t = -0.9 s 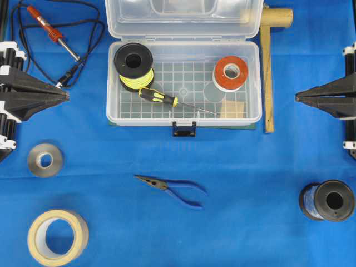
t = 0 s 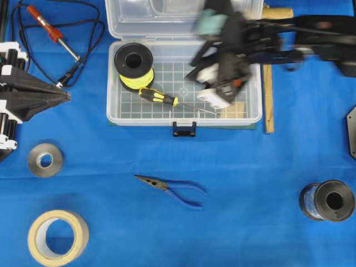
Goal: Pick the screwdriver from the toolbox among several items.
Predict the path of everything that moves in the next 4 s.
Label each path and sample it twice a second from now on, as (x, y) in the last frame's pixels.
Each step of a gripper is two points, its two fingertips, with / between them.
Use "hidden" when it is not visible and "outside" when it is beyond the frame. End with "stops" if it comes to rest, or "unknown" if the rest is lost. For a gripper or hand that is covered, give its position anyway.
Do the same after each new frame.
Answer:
yellow and black screwdriver: (176, 102) (176, 102) (175, 103) (178, 98) (194, 104) (184, 140) (175, 162) (174, 165) (175, 166)
robot's left gripper: (65, 96)/(65, 99) (65, 95)/(64, 99) (64, 95)/(64, 99) (62, 95)/(62, 98) (62, 95)/(62, 98) (62, 95)/(62, 99) (61, 95)/(61, 98) (61, 95)/(61, 99) (55, 100)/(55, 103)
robot's right gripper: (184, 83)/(193, 63) (157, 103)/(169, 81) (154, 108)/(164, 89) (158, 100)/(165, 88) (182, 90)/(191, 75) (166, 154)/(171, 139) (152, 167)/(157, 154) (152, 175)/(162, 144) (198, 146)/(206, 108)

